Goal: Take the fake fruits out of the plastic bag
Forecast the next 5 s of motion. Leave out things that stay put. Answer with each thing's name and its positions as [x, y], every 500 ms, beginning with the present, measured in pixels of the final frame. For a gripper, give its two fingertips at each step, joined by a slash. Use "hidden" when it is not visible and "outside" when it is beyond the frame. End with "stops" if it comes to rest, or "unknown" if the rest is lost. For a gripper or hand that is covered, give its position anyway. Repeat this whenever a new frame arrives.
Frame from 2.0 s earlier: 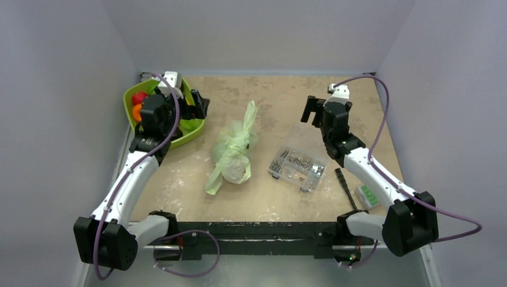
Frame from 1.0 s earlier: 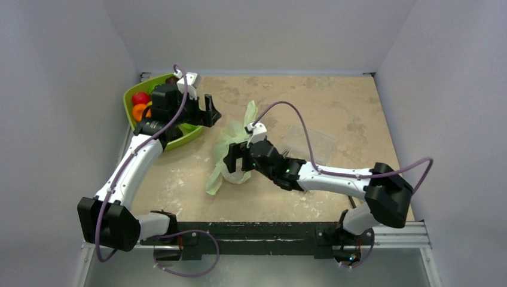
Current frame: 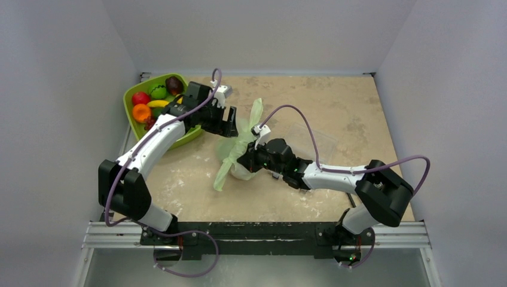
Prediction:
robot's left gripper: [221, 129]/[237, 134] [225, 139]/[236, 142] [225, 141]/[226, 141] [223, 136]/[224, 136] [223, 136]/[224, 136] [224, 136]/[224, 136] [215, 132]/[216, 132] [217, 131]/[218, 131] stops
robot's right gripper: [237, 160]/[238, 159] [237, 160]/[237, 159] [246, 165]/[247, 165] [252, 174]/[257, 172] [234, 153]/[252, 145] [238, 147]/[246, 145] [259, 142]/[260, 142] [245, 141]/[256, 138] [233, 142]/[252, 130] [240, 143]/[249, 138] [256, 145]/[257, 144]

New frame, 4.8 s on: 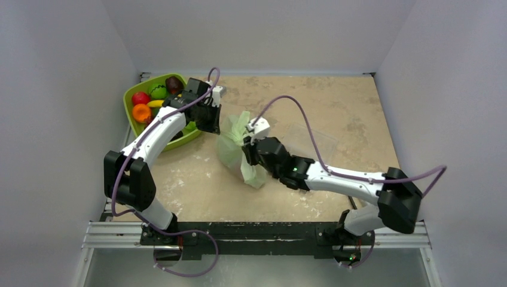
robot's left gripper: [219, 132]/[220, 132] [215, 130]/[227, 133] [219, 124]/[238, 133] [229, 131]/[240, 137] [225, 128]/[226, 128] [214, 120]/[216, 121] [226, 132]/[242, 140] [232, 137]/[234, 137] [212, 125]/[213, 126] stops
robot's right gripper: [244, 146]/[247, 144] [249, 146]/[250, 145] [247, 147]/[248, 146] [247, 149]/[248, 149] [246, 149]/[247, 148] [251, 159]/[252, 158] [251, 157]/[252, 156] [251, 157]/[252, 156] [254, 158]/[255, 157] [250, 151]/[255, 149] [226, 146]/[241, 136]

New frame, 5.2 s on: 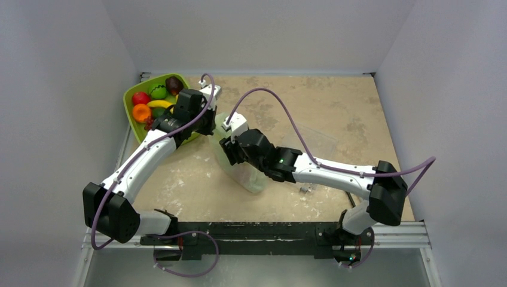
robot's left gripper: [214, 126]/[215, 126] [214, 125]/[215, 126] [211, 124]/[212, 124] [210, 124]/[211, 124] [210, 124]/[211, 124] [210, 124]/[211, 124] [208, 123]/[209, 124] [199, 128]/[221, 132] [214, 161]/[233, 162] [221, 161]/[225, 161] [194, 128]/[195, 129]
robot's right gripper: [225, 149]/[235, 140] [230, 157]/[235, 153] [250, 176]/[253, 173] [239, 167]/[246, 161] [222, 162]/[231, 155] [232, 170]/[233, 169] [248, 190]/[249, 189] [245, 186]/[245, 186] [242, 184]/[242, 184] [241, 184]/[241, 183] [247, 166]/[248, 166]

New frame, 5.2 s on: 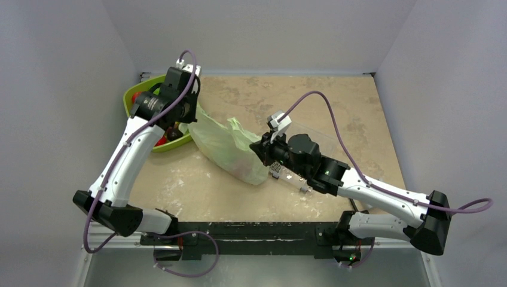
light green plastic bag: [231, 148] [227, 152] [232, 158] [237, 165] [236, 164] [235, 163] [236, 162] [236, 163] [235, 164] [235, 163] [230, 162]
robot's left gripper: [188, 115]/[189, 115] [182, 138]/[183, 138] [186, 117]/[187, 117] [172, 129]/[200, 128] [193, 164]/[210, 155] [220, 162]/[232, 148] [235, 153]/[236, 152] [233, 154]/[234, 154] [233, 154]/[234, 153] [233, 153]/[234, 153] [224, 161]/[236, 153]
robot's right gripper: [250, 146]/[251, 145] [239, 165]/[240, 164] [248, 182]/[248, 180] [247, 187]/[247, 186] [247, 186]/[247, 185] [248, 186]/[248, 185] [240, 194]/[240, 191] [240, 187]/[249, 168] [234, 163]/[249, 149] [235, 178]/[245, 167] [235, 170]/[236, 170]

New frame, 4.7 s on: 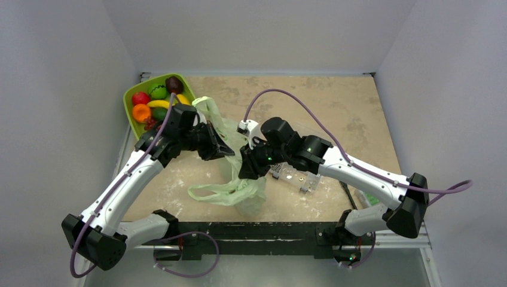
light green plastic bag: [234, 163] [228, 162] [223, 161] [222, 149] [222, 144] [222, 146] [221, 149] [219, 152] [223, 158] [229, 161] [232, 164]
yellow fake fruit: hidden hidden [229, 161] hidden [212, 132] [212, 134] [212, 138] [212, 141] hidden hidden hidden
robot's left gripper: [233, 153]/[234, 152] [217, 165]/[231, 157] [207, 176]/[221, 168] [210, 168]/[211, 168] [200, 159]/[201, 159] [212, 187]/[213, 187] [215, 187]/[216, 186] [213, 190]/[217, 187] [206, 191]/[215, 186] [227, 187]/[233, 185] [229, 178]/[238, 176]
robot's right gripper: [239, 176]/[242, 173] [235, 170]/[236, 169] [234, 169]/[235, 168] [233, 154]/[233, 153] [238, 93]/[239, 92] [237, 139]/[254, 133] [234, 145]/[258, 149] [237, 168]/[249, 173] [249, 177]/[250, 177] [247, 181]/[248, 181] [258, 192]/[265, 191]

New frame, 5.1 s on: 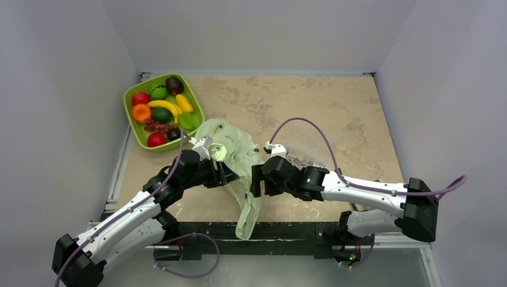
light green plastic bag: [231, 164] [229, 163] [223, 165] [224, 163] [225, 161] [228, 158] [231, 153] [236, 165] stops
robot's left gripper: [229, 178]/[238, 176] [220, 179]/[230, 177] [201, 199]/[214, 191] [215, 197]/[228, 184] [221, 185]/[232, 170] [223, 188]/[223, 187] [216, 198]/[224, 193] [215, 191]/[222, 192] [227, 172]/[233, 178] [230, 169]/[240, 171] [232, 166]/[244, 166]
robot's right gripper: [251, 189]/[270, 185] [238, 178]/[261, 167] [226, 186]/[245, 165] [244, 161]/[245, 161] [236, 150]/[237, 150] [240, 136]/[241, 136] [242, 124]/[246, 123] [237, 157]/[263, 151] [246, 167]/[267, 166] [255, 166]/[256, 166] [256, 170]/[257, 170]

